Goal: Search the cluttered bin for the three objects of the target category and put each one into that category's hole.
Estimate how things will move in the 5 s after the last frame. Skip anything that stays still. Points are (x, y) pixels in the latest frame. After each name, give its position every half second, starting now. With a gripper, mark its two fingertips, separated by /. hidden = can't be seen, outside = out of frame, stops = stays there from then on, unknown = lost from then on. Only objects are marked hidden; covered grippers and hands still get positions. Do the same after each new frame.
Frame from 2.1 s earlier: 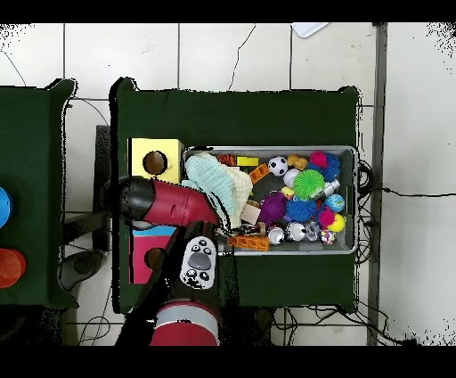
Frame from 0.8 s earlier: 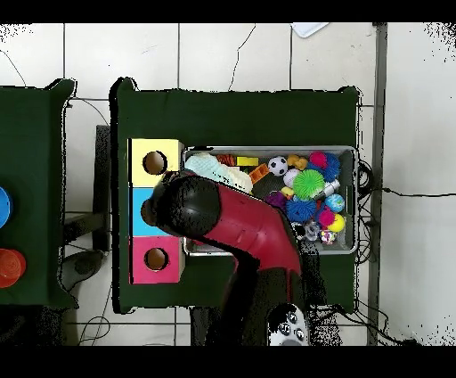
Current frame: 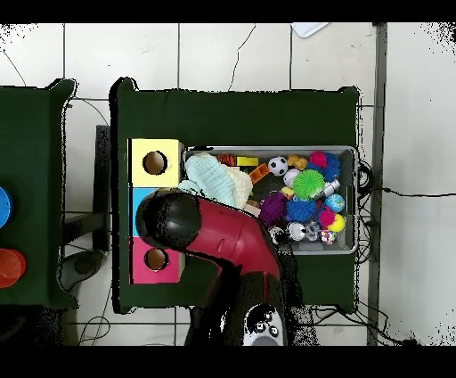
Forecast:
gripper: (180, 199)/(180, 199) (175, 208)/(175, 208) (188, 210)/(188, 210) (182, 217)/(182, 217) (173, 222)/(173, 222) (166, 216)/(166, 216) (170, 204)/(170, 204) (170, 204)/(170, 204) (163, 220)/(163, 220) (158, 226)/(158, 226) (159, 218)/(159, 218)

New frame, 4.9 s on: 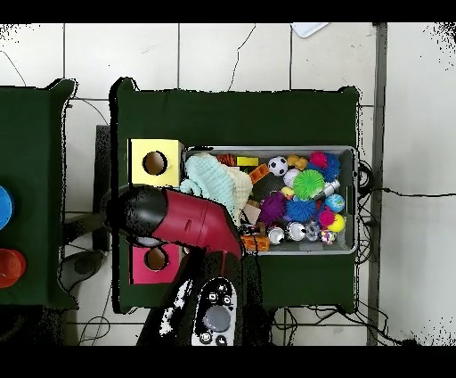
gripper: (157, 221)/(157, 221) (164, 213)/(164, 213) (163, 207)/(163, 207) (159, 215)/(159, 215) (156, 224)/(156, 224) (211, 206)/(211, 206) (288, 201)/(300, 202) (292, 196)/(307, 197) (287, 187)/(302, 185) (309, 200)/(324, 198) (305, 206)/(318, 204)

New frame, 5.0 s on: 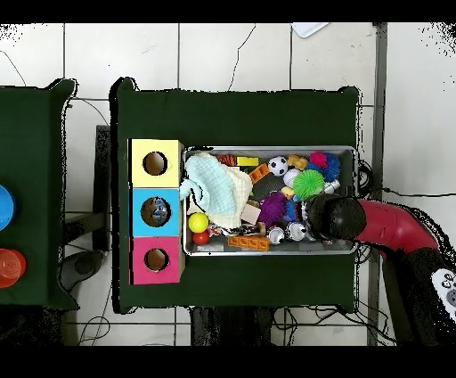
gripper: (300, 207)/(313, 205) (284, 214)/(296, 211) (279, 215)/(290, 211) (285, 212)/(285, 212) (281, 209)/(281, 209) (264, 201)/(264, 201) (256, 197)/(256, 197) (249, 199)/(249, 199) (226, 197)/(241, 193) (205, 178)/(220, 173) (215, 178)/(229, 172)

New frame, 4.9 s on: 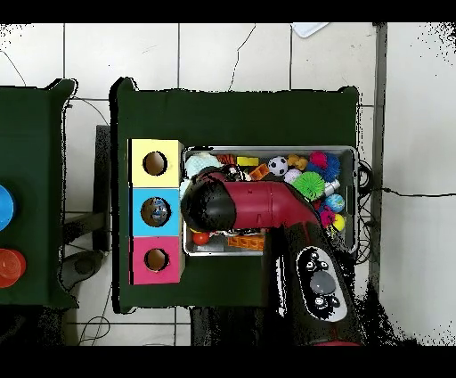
light blue and cream cloth: (217, 190) (217, 190) (222, 185) (218, 184) (234, 188) (270, 189) (290, 189) (289, 189) (280, 188) (269, 183) (264, 178)
gripper: (211, 172)/(225, 167) (221, 188)/(234, 183) (225, 187)/(237, 182) (228, 185)/(229, 185) (247, 189)/(247, 189) (297, 193)/(298, 193) (318, 189)/(318, 189) (304, 185)/(305, 185) (295, 181)/(295, 181) (266, 184)/(266, 184) (239, 188)/(239, 188)

